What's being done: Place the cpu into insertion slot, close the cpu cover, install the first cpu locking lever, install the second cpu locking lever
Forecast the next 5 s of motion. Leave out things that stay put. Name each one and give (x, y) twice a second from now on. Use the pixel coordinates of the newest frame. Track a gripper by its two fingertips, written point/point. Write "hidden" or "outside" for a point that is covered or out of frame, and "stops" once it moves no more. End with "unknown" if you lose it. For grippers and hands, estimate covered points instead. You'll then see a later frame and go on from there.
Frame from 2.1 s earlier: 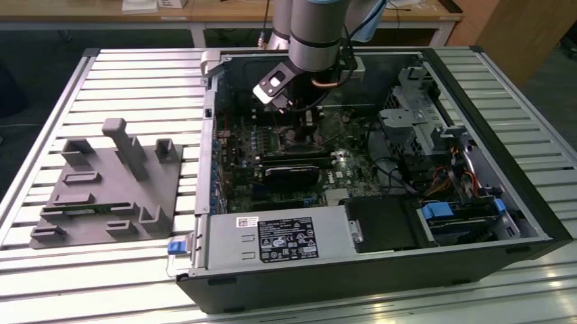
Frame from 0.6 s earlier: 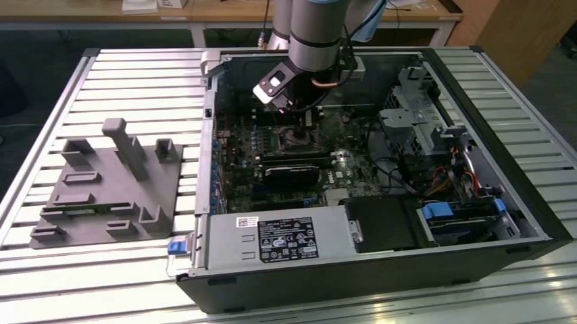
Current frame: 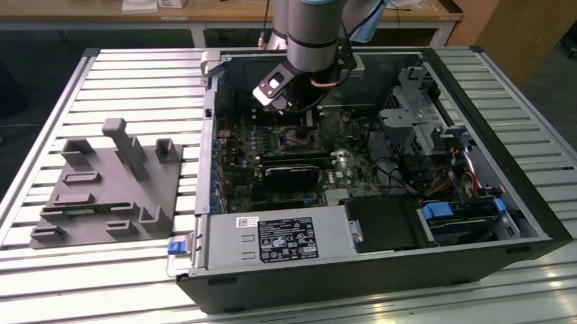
gripper: (302, 140)/(302, 140) (301, 140)/(301, 140) (301, 141)/(301, 141) (301, 142)/(301, 141) (301, 141)/(301, 141) (301, 140)/(301, 140) (301, 136)/(301, 136) (302, 133)/(302, 133) (302, 130)/(302, 129) stops

